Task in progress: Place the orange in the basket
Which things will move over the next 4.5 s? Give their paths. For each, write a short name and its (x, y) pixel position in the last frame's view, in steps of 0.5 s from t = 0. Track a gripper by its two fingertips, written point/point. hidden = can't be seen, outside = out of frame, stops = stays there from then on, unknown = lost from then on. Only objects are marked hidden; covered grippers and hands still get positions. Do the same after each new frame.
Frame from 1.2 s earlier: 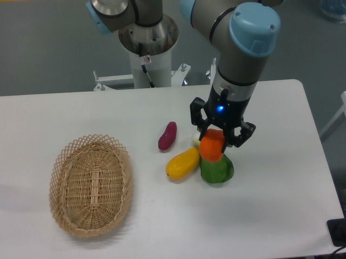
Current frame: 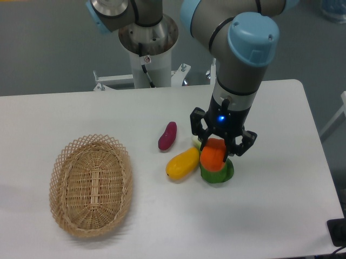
orange: (214, 154) (188, 179) (140, 191) (102, 191) (93, 191) (91, 193) stops
gripper: (221, 157)/(203, 148) (213, 183)/(193, 176) (144, 193)/(125, 188) (109, 190)/(92, 184) (99, 192)/(84, 185) (99, 193)/(84, 186) (99, 194)/(83, 187) (104, 197)/(75, 184) (108, 199)/(78, 187) (113, 202)/(83, 190)

